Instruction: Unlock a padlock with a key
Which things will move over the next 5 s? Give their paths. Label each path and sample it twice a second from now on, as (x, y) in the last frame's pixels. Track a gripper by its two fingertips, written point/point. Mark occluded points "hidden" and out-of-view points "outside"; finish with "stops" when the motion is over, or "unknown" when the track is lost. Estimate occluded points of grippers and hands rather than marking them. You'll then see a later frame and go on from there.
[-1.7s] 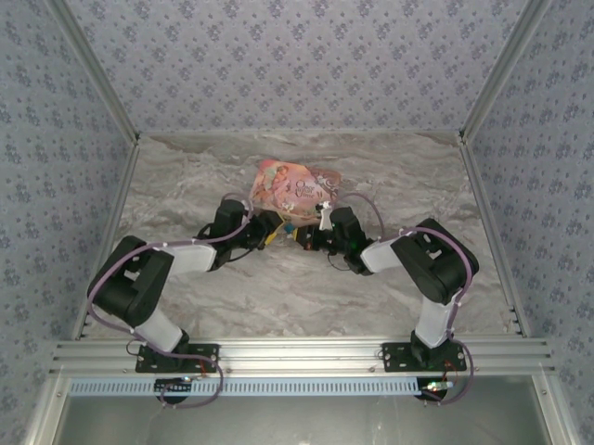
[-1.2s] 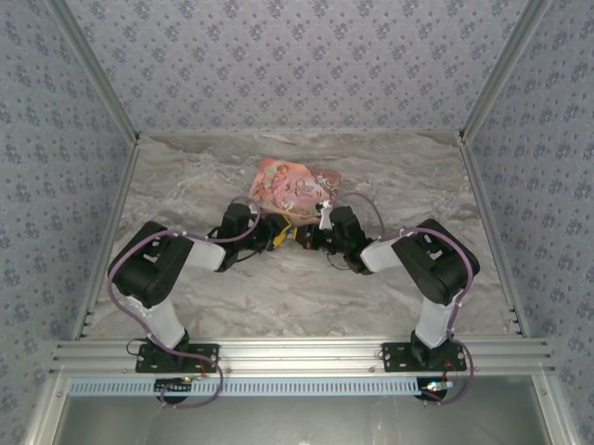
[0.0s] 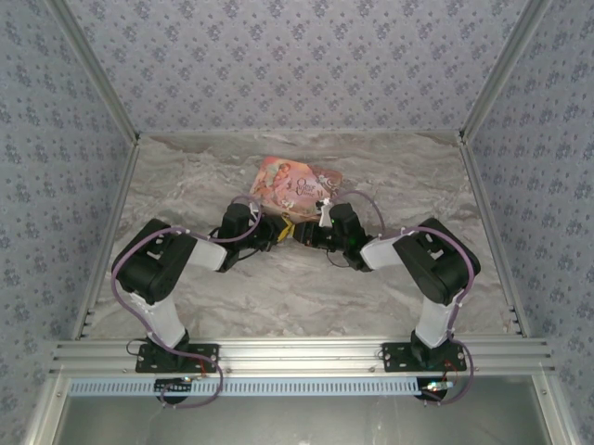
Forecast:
robot's right gripper: (291, 230)/(294, 231) (294, 221)/(304, 222) (310, 208)/(334, 198) (315, 206)/(341, 187) (309, 227)/(332, 196) (305, 243)/(315, 215) (300, 243)/(307, 222) (298, 233)/(302, 222) (297, 231)/(300, 224) (297, 229)/(298, 229) (298, 229)/(298, 229)

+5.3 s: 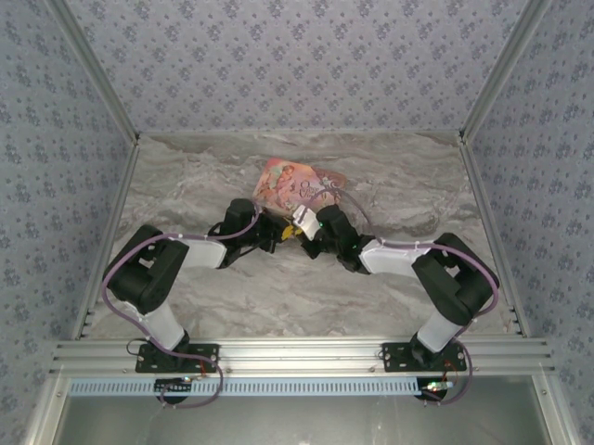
pink illustrated box: (299, 193) (301, 195) (301, 196) (302, 196) (302, 196) (302, 196) (302, 196) (302, 195) (299, 195) (293, 198) (292, 204)
small teal padlock: (293, 227) (296, 228) (296, 228) (296, 228) (295, 228) (294, 229) (293, 229) (294, 229) (296, 228) (299, 231) (303, 236)
robot's left gripper: (294, 224)/(294, 224) (297, 225)/(297, 225) (297, 227)/(297, 227) (298, 229)/(298, 226) (290, 241)/(293, 233) (267, 224)/(277, 208) (241, 201)/(260, 183) (257, 200)/(275, 185) (258, 201)/(276, 189) (262, 231)/(280, 218) (249, 224)/(272, 212)
robot's right gripper: (298, 230)/(298, 230) (301, 233)/(303, 231) (312, 241)/(326, 227) (315, 238)/(331, 223) (316, 237)/(332, 222) (322, 228)/(347, 213) (344, 202)/(371, 203) (332, 201)/(355, 207) (317, 187)/(339, 191) (305, 184)/(327, 185) (327, 181)/(350, 183)

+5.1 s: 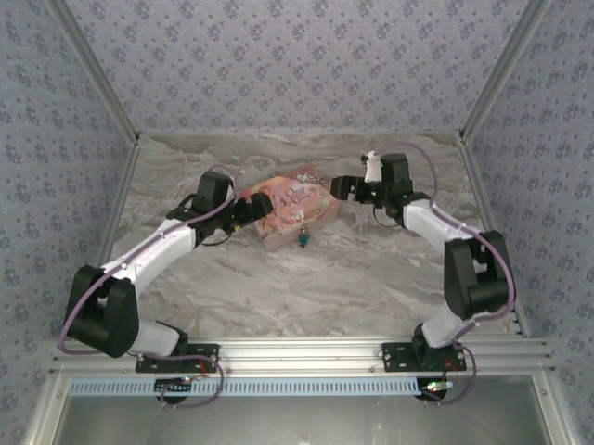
small teal padlock: (303, 237) (303, 237) (303, 237) (303, 236) (301, 236) (301, 235) (305, 230) (310, 225) (313, 223) (317, 218) (323, 209)
small silver key: (303, 246) (303, 246) (303, 246) (302, 245) (300, 244) (300, 242) (304, 237) (307, 233) (310, 231) (314, 226) (320, 217)
robot's right gripper: (331, 184)/(353, 186) (310, 232)/(325, 232) (304, 237)/(313, 237) (303, 238)/(309, 238) (303, 237)/(305, 237) (306, 234)/(306, 234) (310, 230)/(310, 230) (313, 225)/(314, 225) (318, 222)/(318, 222) (320, 220)/(320, 220) (321, 215)/(322, 216)

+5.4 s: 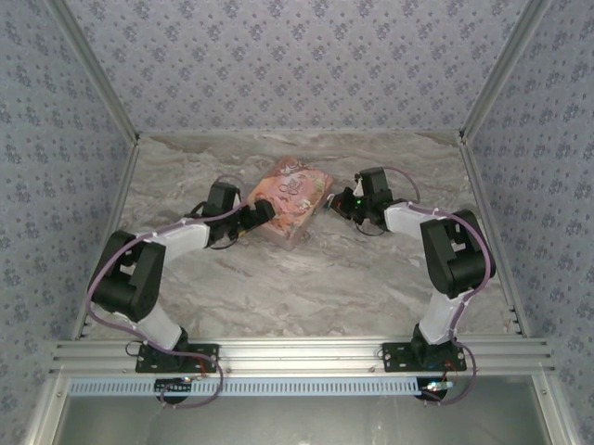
pink illustrated box: (288, 200) (280, 203) (273, 205) stops
small teal padlock: (328, 202) (332, 219) (336, 235) (334, 249) (330, 261) (327, 272) stops
small silver key: (324, 210) (330, 228) (336, 245) (333, 258) (329, 271) (326, 281) stops
robot's left gripper: (247, 224)/(271, 212) (234, 226)/(257, 211) (219, 218)/(244, 206) (203, 200)/(230, 189) (199, 201)/(227, 190) (191, 203)/(221, 192) (173, 198)/(205, 185) (148, 202)/(183, 189) (157, 209)/(192, 200) stops
robot's right gripper: (331, 203)/(331, 204) (340, 209)/(340, 209) (342, 232)/(342, 232) (329, 265)/(330, 265) (327, 270)/(330, 271) (332, 267)/(337, 267) (358, 230)/(370, 232) (398, 197)/(431, 205) (412, 210)/(446, 218) (411, 220)/(445, 226) (407, 224)/(439, 228)

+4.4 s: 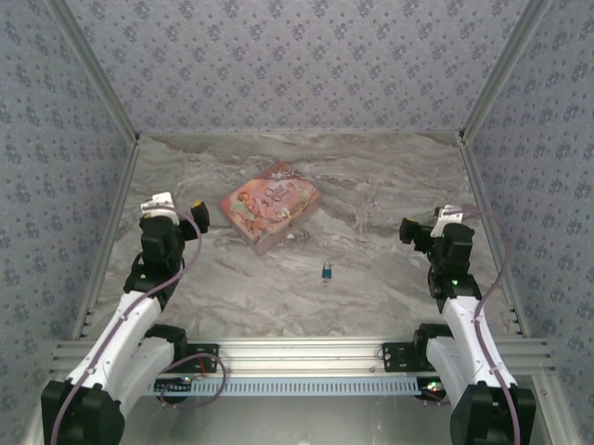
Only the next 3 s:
robot's left gripper: (159, 210)/(194, 201) (160, 210)/(195, 202) (160, 211)/(195, 202) (159, 216)/(194, 208) (158, 231)/(192, 224) (163, 222)/(197, 217) (161, 224)/(193, 219)
robot's right gripper: (411, 218)/(445, 224) (407, 226)/(440, 231) (402, 221)/(433, 224) (396, 207)/(427, 208) stops

